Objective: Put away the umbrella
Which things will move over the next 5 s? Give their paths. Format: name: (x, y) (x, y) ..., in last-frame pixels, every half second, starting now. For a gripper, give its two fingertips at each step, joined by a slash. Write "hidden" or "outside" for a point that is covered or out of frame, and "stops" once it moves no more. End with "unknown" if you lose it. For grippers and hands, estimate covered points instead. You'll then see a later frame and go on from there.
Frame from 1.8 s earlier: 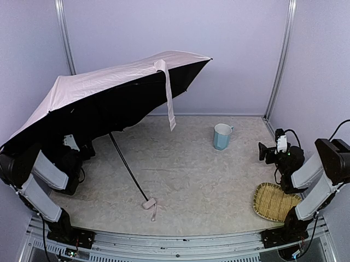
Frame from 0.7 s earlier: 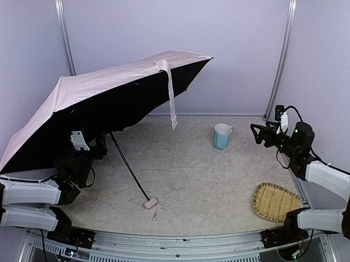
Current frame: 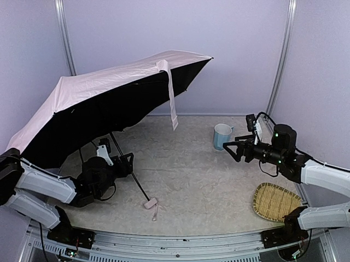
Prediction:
pink and black umbrella: (106, 108) (119, 88) (133, 68) (179, 91) (201, 123) (197, 112) (192, 94) (196, 97) (183, 89) (165, 77) (139, 62)
robot's left gripper: (118, 157)/(132, 154) (135, 155)/(136, 154) (161, 140)/(161, 140) (200, 161)/(200, 161) (207, 172)/(207, 173) (205, 169)/(206, 170) (198, 163)/(203, 169) (183, 167)/(195, 172) (193, 174)/(200, 176) (182, 164)/(183, 164) (169, 141)/(169, 141)
robot's right gripper: (224, 145)/(235, 139) (227, 145)/(239, 140) (227, 144)/(237, 137) (227, 117)/(224, 104) (196, 105)/(192, 93) (190, 97)/(189, 96) (195, 101)/(196, 101) (196, 105)/(198, 105) (194, 106)/(196, 106) (191, 107)/(208, 103) (189, 133)/(204, 120)

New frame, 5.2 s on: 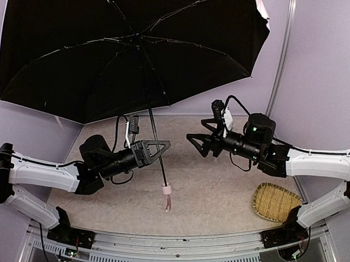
pink and black umbrella: (131, 57) (148, 59) (156, 61) (160, 62) (161, 63) (156, 65) (157, 68) (161, 71) (161, 71) (166, 76) (176, 114)
robot's left gripper: (169, 143)/(169, 143) (175, 155)/(175, 155) (181, 165)/(181, 165) (184, 167)/(184, 167) (184, 168)/(184, 168) (183, 164)/(183, 164) (175, 158)/(176, 158) (173, 153)/(174, 154) (174, 155)/(175, 155) (174, 156)/(175, 156) (169, 163)/(170, 163)
robot's right gripper: (188, 135)/(202, 122) (184, 99)/(193, 90) (178, 62)/(179, 68) (173, 64)/(173, 71) (172, 63)/(172, 68) (168, 66)/(168, 68) (166, 72)/(179, 74) (156, 66)/(174, 63) (149, 64)/(157, 62) (153, 63)/(158, 62) (155, 75)/(159, 74)

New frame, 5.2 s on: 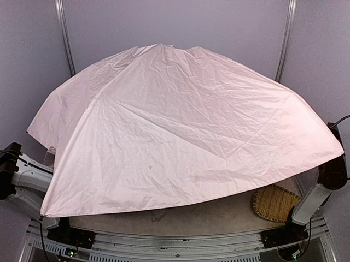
pink and black umbrella: (179, 131) (178, 144) (192, 139) (220, 126) (233, 143) (241, 157) (216, 160) (185, 162) (164, 164) (190, 166) (203, 170)
robot's left gripper: (167, 166)/(168, 167) (167, 162)/(170, 164) (159, 167)/(168, 174) (127, 158)/(140, 160) (77, 148)/(87, 140) (86, 105)/(96, 101) (142, 94)/(153, 105) (132, 68)/(141, 69) (137, 64)/(149, 65) (148, 113)/(160, 116) (113, 94)/(129, 102)
robot's right gripper: (161, 84)/(164, 83) (159, 95)/(163, 93) (171, 87)/(175, 86) (224, 51)/(228, 51) (235, 56)/(239, 55) (213, 97)/(216, 93) (157, 122)/(159, 118) (132, 113)/(133, 109) (131, 111)/(132, 106) (160, 142)/(161, 138) (169, 124)/(169, 124)

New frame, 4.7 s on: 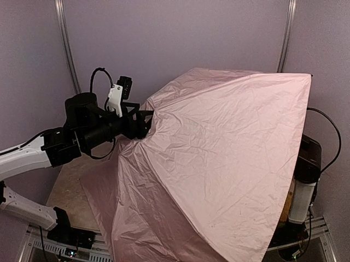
pink and black umbrella: (200, 166) (205, 172) (205, 169) (198, 166) (196, 166) (194, 168) (182, 168) (173, 163) (172, 158) (174, 119) (173, 76)
robot's left gripper: (140, 106)/(158, 113) (109, 105)/(125, 113) (84, 108)/(102, 111) (120, 127)/(138, 139) (125, 129)/(144, 142) (117, 123)/(136, 134) (119, 121)/(139, 130) (117, 114)/(137, 120) (118, 115)/(138, 121) (81, 102)/(102, 102) (75, 113)/(90, 112)
robot's right gripper: (161, 139)/(162, 136) (170, 114)/(170, 113) (183, 80)/(183, 80) (182, 96)/(191, 85) (175, 146)/(183, 120) (174, 157)/(177, 134) (173, 160)/(176, 140) (189, 162)/(195, 142) (185, 169)/(188, 162) (178, 144)/(179, 143) (178, 107)/(180, 107)

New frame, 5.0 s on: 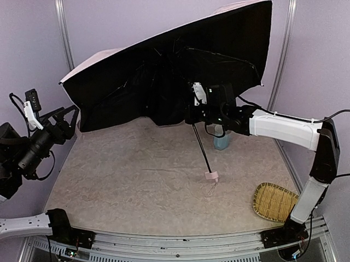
pink and black umbrella: (172, 76) (178, 74) (183, 71) (187, 76) (190, 80) (192, 84) (194, 85) (191, 84) (187, 82) (184, 80) (188, 91)
robot's left gripper: (66, 109)/(80, 106) (144, 149)/(161, 163) (172, 154)/(186, 167) (182, 160)/(182, 161) (186, 168)/(187, 168) (188, 172)/(189, 172) (187, 169)/(188, 170) (187, 170)/(188, 170) (181, 162)/(182, 162) (181, 165)/(182, 165) (181, 166)/(182, 166)
robot's right gripper: (178, 109)/(180, 109) (169, 103)/(171, 103) (164, 108)/(166, 108) (163, 109)/(164, 109) (177, 66)/(190, 68) (184, 69)/(200, 75) (180, 76)/(193, 80) (184, 77)/(187, 78) (168, 88)/(174, 87) (171, 75)/(181, 75) (176, 71)/(178, 71)

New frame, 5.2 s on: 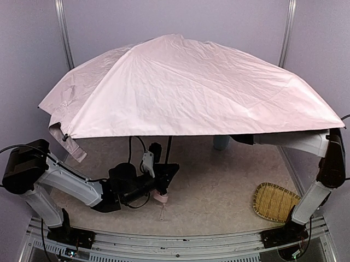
pink and black umbrella: (189, 96) (172, 144) (174, 151) (187, 140) (210, 123) (200, 141) (178, 138) (162, 158) (166, 166) (190, 142) (209, 131)
robot's left gripper: (177, 165)/(178, 165) (170, 173)/(171, 173) (164, 177)/(165, 178) (153, 171)/(160, 177) (117, 156)/(130, 155) (84, 123)/(97, 115) (61, 95)/(76, 86) (91, 106)/(108, 105) (116, 141)/(133, 146) (109, 138)/(127, 141) (93, 145)/(110, 141)
robot's right gripper: (173, 72)/(176, 73) (159, 86)/(161, 84) (160, 100)/(163, 98) (171, 83)/(174, 81) (206, 44)/(210, 43) (196, 71)/(199, 69) (162, 72)/(165, 70) (143, 120)/(145, 116) (148, 150)/(150, 147) (167, 85)/(170, 81) (210, 63)/(214, 59)

